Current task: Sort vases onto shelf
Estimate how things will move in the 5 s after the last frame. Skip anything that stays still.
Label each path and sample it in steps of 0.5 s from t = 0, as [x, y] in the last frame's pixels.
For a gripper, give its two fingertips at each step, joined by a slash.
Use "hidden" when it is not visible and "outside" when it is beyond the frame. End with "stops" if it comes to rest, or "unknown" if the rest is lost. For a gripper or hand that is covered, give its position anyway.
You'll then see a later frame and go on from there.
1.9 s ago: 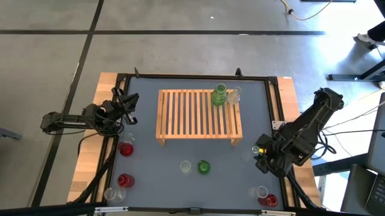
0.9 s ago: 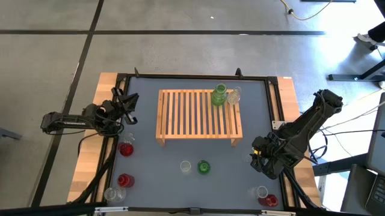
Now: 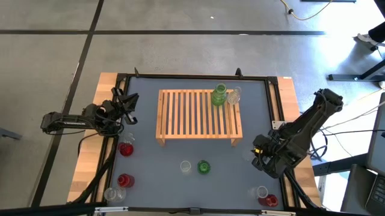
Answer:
clear textured glass vase: [250, 154] [254, 144] [250, 131] [243, 118] [235, 106] [232, 110] [231, 113] stops
robot's right gripper: [252, 150]/[255, 146] [258, 140]/[260, 136] [254, 126]/[257, 122] [243, 110]/[246, 105] [236, 105]/[238, 101] [233, 110]/[236, 105] [229, 112]/[233, 105] [228, 112]/[233, 102] [229, 109]/[234, 99] [227, 107]/[232, 97] [231, 125]/[234, 113]

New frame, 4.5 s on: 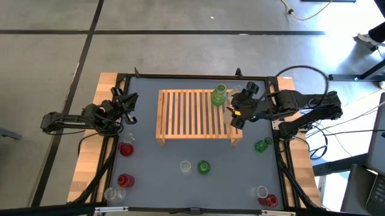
robot's right gripper: [227, 107]/[232, 97] [230, 122]/[233, 110] [232, 146]/[234, 134] [228, 136]/[231, 126] [228, 129]/[231, 119] [230, 127]/[234, 117] [239, 142]/[243, 132] [252, 165]/[260, 157] [246, 188]/[259, 180] [249, 195]/[261, 187] [255, 191]/[268, 182]

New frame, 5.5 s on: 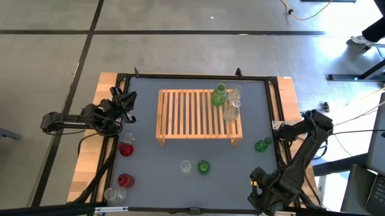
clear wide-mouth glass vase: [258, 193] [256, 191] [247, 184] [239, 173] [234, 164] [233, 163] [233, 163] [233, 163] [234, 162] [234, 159] [235, 157]
robot's right gripper: [257, 198]/[268, 188] [256, 194]/[263, 188] [249, 188]/[255, 182] [236, 171]/[242, 165] [232, 167]/[238, 160] [232, 170]/[239, 159] [241, 175]/[248, 164] [237, 173]/[245, 164] [230, 167]/[238, 157] [231, 162]/[234, 158] [232, 159]/[236, 153]

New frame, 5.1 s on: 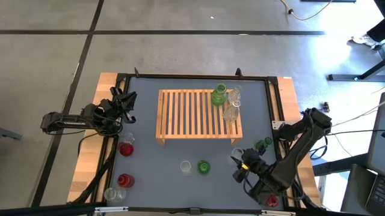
clear wide-mouth glass vase: [235, 157] [232, 144] [229, 131] [231, 128] [233, 128] [233, 128] [233, 128] [232, 128] [232, 127] stops
robot's right gripper: [232, 156]/[236, 151] [231, 145]/[236, 140] [226, 129]/[232, 124] [227, 125]/[233, 121] [231, 128]/[236, 123] [231, 127]/[236, 122] [230, 125]/[236, 121] [230, 126]/[236, 121] [229, 126]/[236, 120] [228, 122]/[236, 117] [228, 123]/[236, 117]

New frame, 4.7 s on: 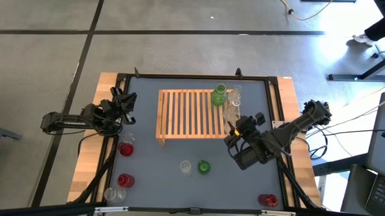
robot's left gripper: [136, 94]/[136, 95] [136, 94]/[136, 95] [136, 94]/[136, 95] [135, 93]/[136, 95] [139, 94]/[141, 98] [153, 99]/[153, 106] [172, 113]/[172, 121] [188, 132]/[187, 140] [203, 151]/[202, 159] [206, 160]/[205, 167] [207, 160]/[207, 167]
robot's right gripper: [228, 122]/[236, 116] [228, 126]/[237, 119] [227, 124]/[238, 115] [228, 124]/[238, 112] [239, 144]/[247, 129] [242, 151]/[249, 136] [249, 150]/[255, 135] [249, 144]/[256, 130] [241, 142]/[249, 129] stops

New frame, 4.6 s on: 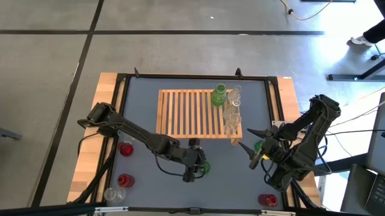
small green glass vase: [204, 167] [204, 167] [204, 167] [204, 167] [204, 167] [204, 167] [203, 167] [203, 166] hidden hidden [202, 152]
robot's left gripper: [206, 160]/[205, 167] [208, 161]/[208, 168] [207, 162]/[206, 169] [206, 163]/[205, 170] [206, 163]/[205, 170] [211, 163]/[211, 170] [207, 163]/[206, 170] [206, 164]/[205, 169] [206, 164]/[206, 168] [210, 159]/[209, 165] [207, 154]/[206, 159]

